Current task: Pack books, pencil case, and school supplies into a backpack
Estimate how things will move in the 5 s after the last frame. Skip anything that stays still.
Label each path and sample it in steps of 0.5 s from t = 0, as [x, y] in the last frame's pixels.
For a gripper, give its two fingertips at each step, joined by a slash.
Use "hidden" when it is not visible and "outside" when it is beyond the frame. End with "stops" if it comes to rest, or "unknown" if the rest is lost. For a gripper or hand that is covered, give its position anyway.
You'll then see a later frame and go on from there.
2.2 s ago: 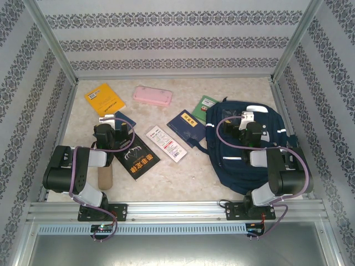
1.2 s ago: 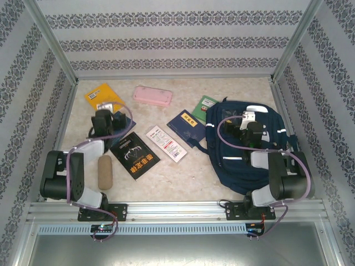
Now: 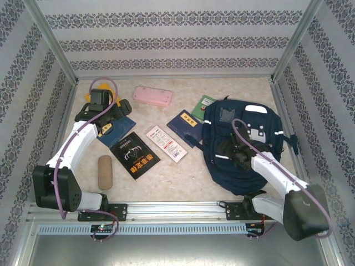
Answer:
navy backpack: [242, 146] [207, 129] [204, 128] [201, 127] [201, 127] [201, 121] [199, 120] stops
dark navy book with yellow label: [188, 129] [172, 107] [172, 105] [171, 104] [171, 104] [169, 100] [168, 98] stops
white book with red text: [166, 144] [145, 130] [141, 127] [137, 124] stops
green booklet: [205, 109] [197, 97] stops
pink pencil case: [153, 96] [148, 91] [148, 91] [147, 90] [147, 90] [146, 88] stops
left gripper: [125, 100]/[130, 112] [130, 105]/[134, 117] [146, 115]/[148, 128] [162, 125]/[163, 139] [171, 139]/[172, 150] [168, 128]/[169, 136] [173, 132]/[173, 143] [196, 151]/[193, 161] [211, 156]/[207, 166] [213, 155]/[210, 164] [203, 156]/[201, 163]
right gripper: [219, 151]/[224, 141] [169, 131]/[172, 122] [181, 140]/[183, 129] [194, 149]/[194, 135] [205, 163]/[205, 150] [207, 167]/[207, 153] [215, 154]/[219, 145] [215, 150]/[219, 143] [219, 150]/[222, 142] stops

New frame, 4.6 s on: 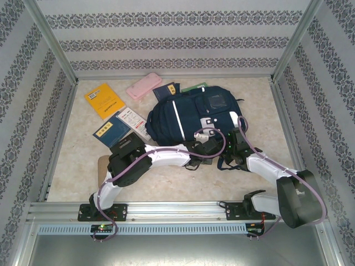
navy backpack: [197, 120] [198, 119] [199, 119] [203, 118] [211, 120] [214, 123] [214, 123] [216, 122] [220, 121] [217, 122] [213, 122]
dark navy book with yellow label: [168, 98] [168, 98] [168, 98] [167, 98] [165, 101] [165, 101] [165, 101] [165, 101] [165, 101] [156, 106] [146, 111]
green booklet: [196, 95] [196, 95] [196, 95] [195, 96] [192, 96] [192, 96] [192, 96] [192, 96] [192, 96] [182, 99] [171, 102]
left gripper: [213, 155]/[211, 163] [200, 156]/[198, 163] [186, 153]/[185, 161] [177, 145]/[175, 153] [196, 158]/[192, 165] [206, 163]/[202, 170] [206, 163]/[201, 170] [199, 154]/[195, 161] [184, 134]/[180, 141] [196, 145]/[192, 152] [209, 157]/[204, 163]
right gripper: [222, 150]/[224, 143] [221, 149]/[224, 143] [222, 148]/[225, 142] [228, 139]/[231, 133] [232, 124]/[236, 118] [225, 146]/[229, 138] [218, 160]/[222, 152] [220, 155]/[224, 150] [227, 151]/[231, 146] [230, 151]/[234, 145] [232, 151]/[236, 143]

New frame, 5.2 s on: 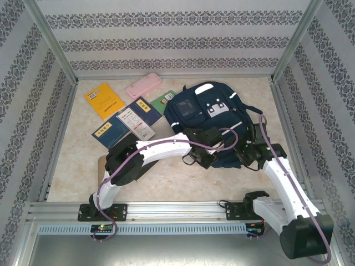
navy backpack: [212, 122] [212, 121] [216, 119] [219, 118] stops
left gripper: [214, 161]/[209, 168] [214, 161]/[208, 168] [202, 147]/[197, 153] [188, 133]/[185, 141] [177, 127]/[176, 138] [160, 130]/[161, 143] [144, 147]/[142, 159] [136, 156]/[130, 168] [137, 155]/[131, 168] [136, 156]/[130, 169] [134, 157]/[129, 169]
right gripper: [234, 151]/[237, 142] [225, 157]/[230, 151] [232, 155]/[236, 150] [232, 148]/[236, 142] [223, 140]/[228, 131] [202, 136]/[206, 124] [171, 143]/[171, 130] [151, 148]/[149, 136] [148, 151]/[144, 140] [146, 152]/[143, 142] [144, 152]/[141, 143]

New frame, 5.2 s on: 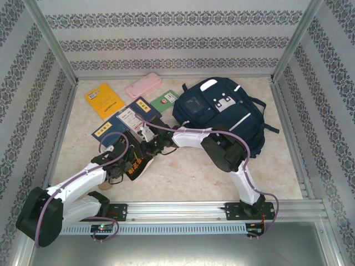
navy backpack: [220, 117] [220, 117] [220, 117] [220, 117] [220, 117] [219, 117] [218, 115] [216, 112] [216, 111] stops
black book with orange title: [133, 155] [135, 149] [187, 119] [247, 125] [268, 139] [269, 141] [267, 140] [263, 136] hidden hidden hidden
green booklet: [167, 104] [167, 104] [167, 104] [167, 104] [167, 104] [167, 104] [166, 102] [163, 99] stops
left gripper: [133, 157]/[128, 169] [135, 151]/[130, 163] [154, 126]/[155, 139] [205, 125]/[203, 137] [233, 133]/[228, 142] [234, 141]/[230, 148] [234, 140]/[230, 146] [231, 126]/[228, 131] [228, 114]/[225, 120] [225, 102]/[223, 108] [220, 91]/[220, 97]
right gripper: [143, 152]/[141, 144] [146, 147]/[144, 140] [194, 130]/[194, 122] [245, 144]/[248, 137] [252, 152]/[256, 145] [253, 154]/[256, 147] [252, 153]/[255, 146] [247, 148]/[251, 142] [236, 139]/[239, 133] [224, 130]/[228, 124] [213, 122]/[216, 115]

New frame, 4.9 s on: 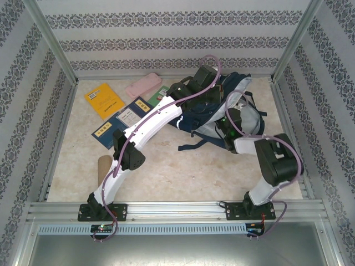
navy backpack: [215, 111] [211, 106] [211, 107] [211, 108] [210, 109] [209, 110] [209, 111] stops
left gripper: [222, 92]/[221, 99] [216, 87]/[215, 94] [217, 87]/[216, 94] [218, 88]/[217, 95] [218, 88]/[218, 95] [219, 90]/[218, 97] [218, 92]/[217, 101] [215, 96]/[214, 109] [164, 101]/[166, 114] [129, 111]/[133, 122] [123, 116]/[128, 126]
right gripper: [215, 123]/[219, 116] [207, 119]/[211, 112] [210, 121]/[215, 111] [214, 121]/[220, 111] [209, 122]/[216, 113] [217, 121]/[224, 112] [220, 124]/[227, 114] [216, 132]/[223, 121] [191, 130]/[194, 117] [168, 131]/[169, 117] [159, 134]/[159, 120]

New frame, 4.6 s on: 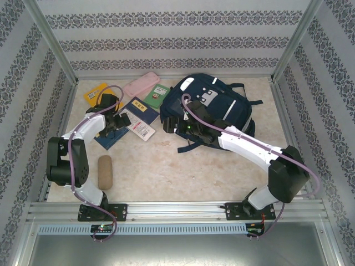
navy backpack: [207, 112] [207, 112] [215, 109] stops
blue book with yellow label: [112, 131] [112, 131] [131, 131] [140, 137] [141, 139] [141, 139] [141, 139] [139, 139] [137, 139] [174, 133] [211, 127]
dark navy book with yellow label: [140, 113] [140, 113] [150, 105] stops
white book with red text: [135, 125] [135, 125] [150, 116] stops
green booklet: [158, 96] [158, 96] [163, 89] stops
left gripper: [125, 114]/[130, 124] [123, 117]/[127, 127] [138, 115]/[145, 122] [143, 120]/[149, 128] [132, 126]/[136, 135] [132, 132]/[135, 141] [131, 134]/[135, 142] [131, 135]/[134, 144] [130, 136]/[133, 146] [158, 129]/[159, 139] [187, 121]/[185, 132]
right gripper: [165, 132]/[166, 117] [158, 134]/[158, 120] [154, 132]/[154, 118] [154, 131]/[155, 117] [155, 133]/[155, 121] [149, 136]/[149, 125] [145, 136]/[145, 126] [142, 137]/[142, 129] [139, 139]/[139, 131] [173, 136]/[175, 129] [207, 133]/[210, 126]

